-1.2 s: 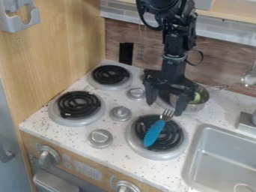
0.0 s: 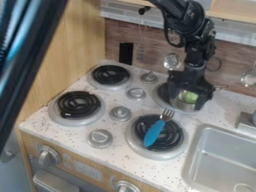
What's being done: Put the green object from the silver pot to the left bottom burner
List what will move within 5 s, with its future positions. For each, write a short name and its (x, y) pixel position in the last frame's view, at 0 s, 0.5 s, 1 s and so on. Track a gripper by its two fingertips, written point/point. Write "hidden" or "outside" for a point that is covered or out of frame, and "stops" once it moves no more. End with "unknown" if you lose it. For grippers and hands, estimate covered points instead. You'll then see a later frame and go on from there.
green toy vegetable: (191, 97) (191, 97) (192, 98) (188, 99) (180, 98) (172, 87) (171, 83) (150, 81) (109, 80) (97, 88) (84, 99)
silver pot: (190, 97) (190, 97) (191, 99) (191, 100) (187, 99) (181, 95) (179, 94) stops
black robot gripper: (173, 99)/(197, 110) (180, 91)/(204, 101) (181, 94)/(204, 104) (178, 96)/(199, 106) (173, 93)/(192, 102) (164, 80)/(182, 88) (163, 77)/(180, 85) (141, 76)/(159, 83) (99, 77)/(119, 81) (87, 84)/(106, 88) (74, 95)/(93, 99)

